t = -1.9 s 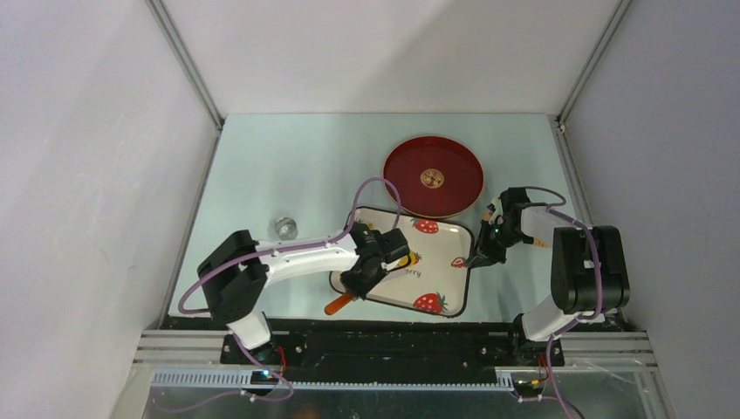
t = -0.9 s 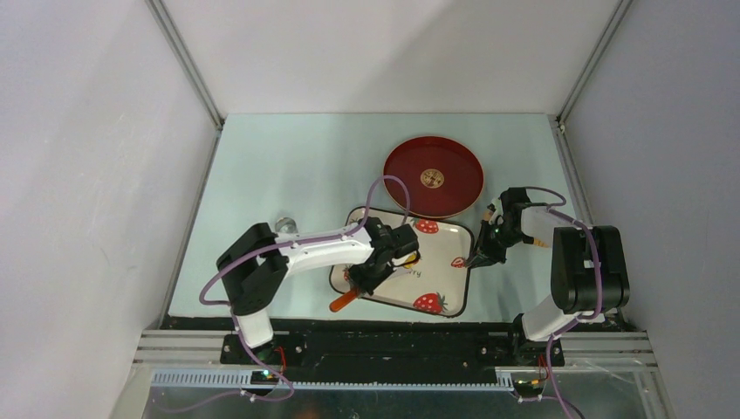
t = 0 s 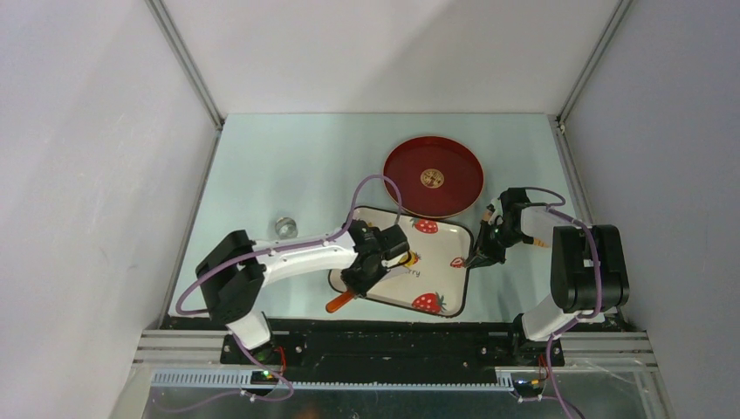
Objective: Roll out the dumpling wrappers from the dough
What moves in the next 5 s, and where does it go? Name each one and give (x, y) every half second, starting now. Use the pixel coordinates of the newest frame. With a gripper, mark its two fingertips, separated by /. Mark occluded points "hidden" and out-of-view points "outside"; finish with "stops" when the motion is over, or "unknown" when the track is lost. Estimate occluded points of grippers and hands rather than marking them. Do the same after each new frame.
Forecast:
metal spatula with orange handle: (370, 285) (371, 285) (376, 281) (378, 279) (387, 267) (386, 258) (394, 226) (404, 206) (403, 205) (406, 201) (408, 197)
round yellow dough wrapper: (408, 258) (408, 258) (409, 258) (412, 257) (418, 245) (415, 235) (422, 200) (429, 182) (427, 181) (424, 184) (422, 190)
robot's left gripper: (354, 293)/(355, 294) (355, 295)/(355, 295) (361, 292)/(361, 292) (362, 290)/(363, 290) (375, 278)/(375, 279) (373, 268)/(374, 268) (379, 235)/(379, 235) (391, 215)/(391, 215) (391, 215)/(392, 215) (394, 211)/(395, 211) (396, 209)/(397, 209)
robot's right gripper: (467, 265)/(467, 265) (466, 266)/(466, 266) (466, 266)/(466, 266) (466, 266)/(466, 266) (462, 262)/(467, 265) (458, 247)/(472, 254) (452, 210)/(466, 216) (440, 186)/(441, 186) (418, 190)/(418, 190) (418, 201)/(418, 201) (419, 193)/(419, 193)

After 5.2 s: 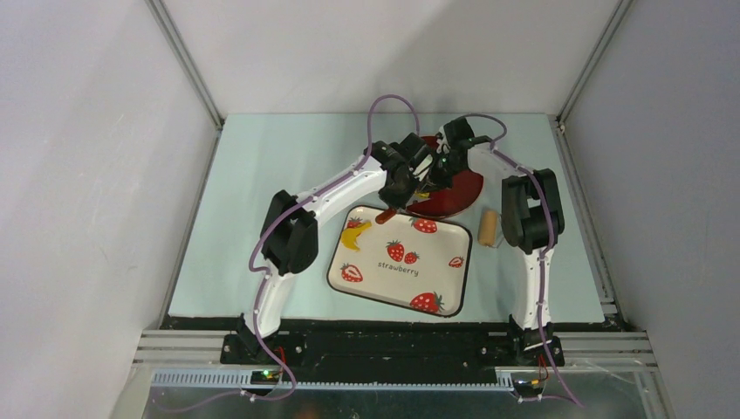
metal spatula with orange handle: (408, 197) (407, 196) (398, 194) (386, 195) (314, 235) stops
robot's left gripper: (396, 209)/(397, 209) (396, 209)/(397, 209) (388, 214)/(389, 215) (378, 204)/(379, 205) (340, 200)/(340, 200) (313, 222)/(325, 225) (306, 225)/(330, 236) (302, 228)/(325, 238) (305, 229)/(325, 238) (305, 230)/(321, 237) (303, 226)/(324, 231)
robot's right gripper: (419, 192)/(419, 192) (420, 196)/(420, 196) (421, 199)/(421, 199) (421, 202)/(422, 202) (428, 191)/(435, 193) (440, 202)/(456, 207) (441, 216)/(462, 223) (436, 219)/(458, 225) (437, 218)/(458, 224) (436, 218)/(458, 224) (424, 223)/(445, 228)

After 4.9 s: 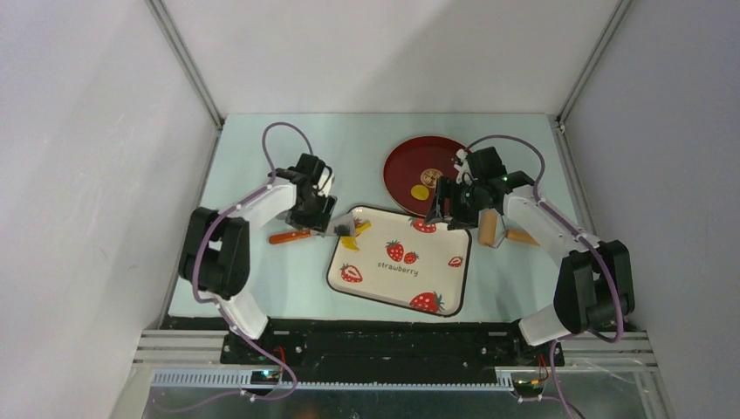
metal spatula with orange handle: (314, 230) (314, 230) (314, 230) (314, 230) (314, 230) (314, 230) (314, 230) (313, 227) (314, 216) stops
robot's left gripper: (303, 229)/(323, 234) (286, 221)/(308, 222) (263, 234)/(282, 227) (269, 227)/(299, 227) (296, 206)/(317, 227) (302, 217)/(313, 235) (300, 224)/(308, 239) (304, 231)/(306, 235) (307, 226)/(309, 230) (300, 207)/(303, 210) (298, 215)/(310, 224)
robot's right gripper: (426, 222)/(447, 227) (405, 228)/(427, 231) (369, 220)/(389, 222) (362, 217)/(382, 219) (394, 216)/(414, 221) (406, 218)/(425, 223) (412, 218)/(431, 223) (416, 218)/(435, 224) (416, 219)/(435, 225) (418, 222)/(437, 228) (421, 224)/(441, 230)

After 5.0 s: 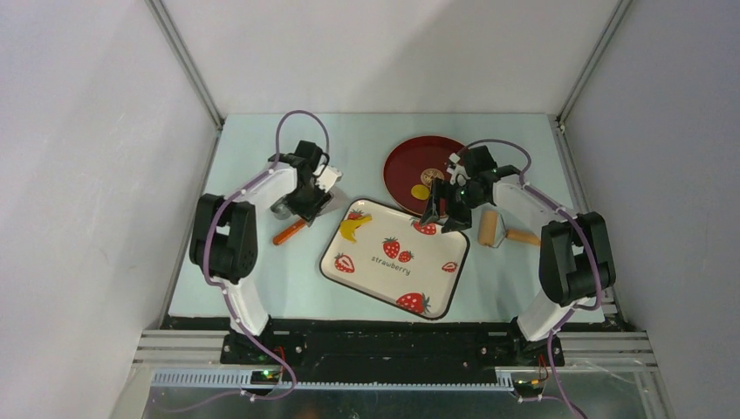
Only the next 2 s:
robot's left gripper: (297, 214)/(310, 224) (289, 186)/(318, 200) (251, 202)/(284, 201) (244, 219)/(276, 214) (243, 210)/(275, 204)
robot's right gripper: (421, 224)/(441, 230) (433, 219)/(459, 225) (482, 214)/(512, 222) (494, 219)/(524, 226) (494, 206)/(525, 211)

